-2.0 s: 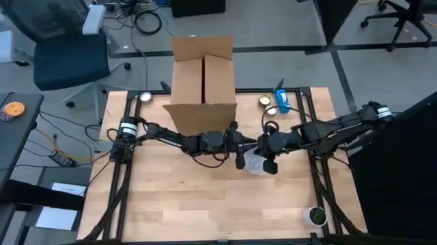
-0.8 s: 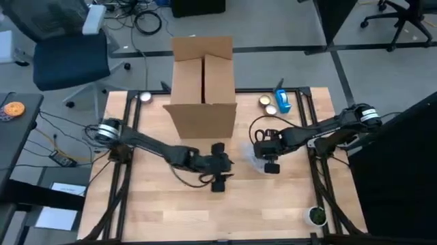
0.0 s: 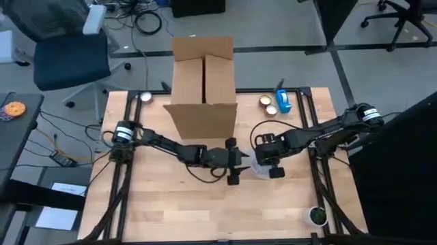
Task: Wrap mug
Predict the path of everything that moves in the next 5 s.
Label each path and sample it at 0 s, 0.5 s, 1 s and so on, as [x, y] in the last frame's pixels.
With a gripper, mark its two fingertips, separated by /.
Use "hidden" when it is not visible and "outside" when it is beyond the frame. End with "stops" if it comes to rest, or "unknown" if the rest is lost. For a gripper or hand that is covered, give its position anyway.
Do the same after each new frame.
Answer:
bubble-wrapped mug: [258, 165] [258, 173] [257, 179] [258, 179] [259, 179] [259, 178] [259, 178] [260, 178] [261, 177] stops
left gripper: [250, 156]/[251, 167] [250, 161]/[251, 168] [247, 184]/[247, 186] [249, 179]/[249, 181] [253, 176]/[253, 178] [253, 167]/[252, 169] [253, 157]/[252, 159] [250, 157]/[249, 159] [242, 169]/[241, 171] [234, 181]/[233, 183] [236, 182]/[236, 185]
right gripper: [257, 159]/[258, 162] [256, 167]/[258, 169] [254, 170]/[255, 173] [259, 172]/[260, 175] [259, 174]/[261, 177] stops

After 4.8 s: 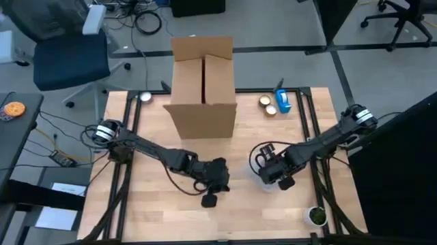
bubble-wrapped mug: [264, 177] [264, 181] [262, 192] [260, 193] [260, 191] [263, 191] [264, 191] [264, 192] [259, 188] [258, 185] [242, 170]
left gripper: [229, 188]/[229, 191] [247, 173]/[247, 178] [253, 168]/[252, 177] [252, 182]/[250, 190] [248, 202]/[245, 207] [253, 172]/[253, 176] [257, 172]/[257, 176] [259, 173]/[259, 176] [252, 169]/[252, 172] [242, 184]/[241, 187] [235, 187]/[235, 190]
right gripper: [261, 174]/[262, 176] [259, 179]/[261, 182] [256, 186]/[257, 189] [256, 185]/[257, 188] [256, 182]/[257, 185] [258, 186]/[259, 189] [260, 187]/[261, 190] [261, 192]/[262, 194] [255, 188]/[256, 190] [251, 182]/[253, 184] [238, 166]/[239, 169]

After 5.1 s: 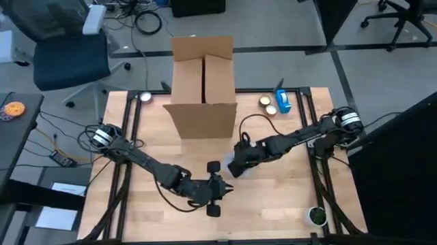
left gripper: [234, 186]/[234, 190] [229, 190]/[229, 193] [229, 182]/[230, 185] [237, 169]/[237, 172] [238, 165]/[238, 167] [234, 163]/[234, 166] stops
right gripper: [235, 163]/[236, 165] [234, 163]/[235, 166] [238, 160]/[241, 166] [254, 151]/[257, 161] [263, 149]/[266, 158] [264, 151]/[267, 161] [258, 146]/[262, 156] [253, 142]/[256, 151] [251, 147]/[253, 156] [249, 152]/[251, 162] [247, 157]/[248, 167]

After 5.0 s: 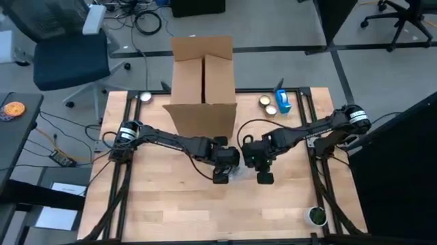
bubble-wrapped mug: [241, 168] [241, 168] [241, 168] [240, 168] [240, 168] [238, 168] [236, 167] [233, 166] [233, 163] [235, 159] [240, 156]
left gripper: [234, 164]/[234, 167] [233, 165]/[233, 168] [233, 166]/[233, 169] [232, 167]/[232, 169] [233, 165]/[233, 168] [231, 163]/[232, 167] [226, 161]/[227, 167] [221, 159]/[223, 167] [222, 158]/[224, 166] [227, 159]/[229, 166] [231, 157]/[233, 163]
right gripper: [247, 157]/[248, 167] [248, 159]/[249, 169] [249, 161]/[250, 171] [246, 168]/[247, 177] [240, 174]/[240, 178] [235, 176]/[235, 178] [235, 173]/[235, 175] [234, 169]/[234, 171] [233, 164]/[233, 166] [231, 159]/[231, 161] [234, 155]/[235, 158]

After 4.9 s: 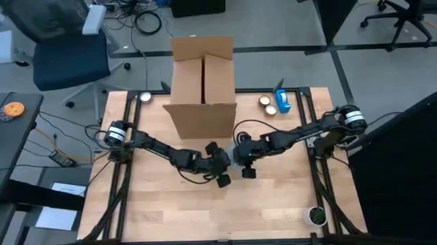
bubble-wrapped mug: [238, 156] [247, 157] [249, 157] [250, 158] stops
left gripper: [229, 157]/[231, 163] [239, 158]/[240, 161] [240, 161]/[240, 164] [238, 163]/[239, 165] stops

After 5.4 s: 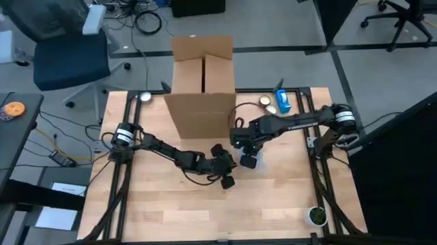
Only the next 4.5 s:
right gripper: [234, 144]/[236, 151] [225, 152]/[227, 159] [228, 152]/[230, 159] [231, 153]/[233, 159] [234, 153]/[236, 159] [237, 154]/[239, 159] [240, 156]/[242, 161] [242, 157]/[244, 163] [241, 162]/[243, 167] [248, 157]/[250, 163]

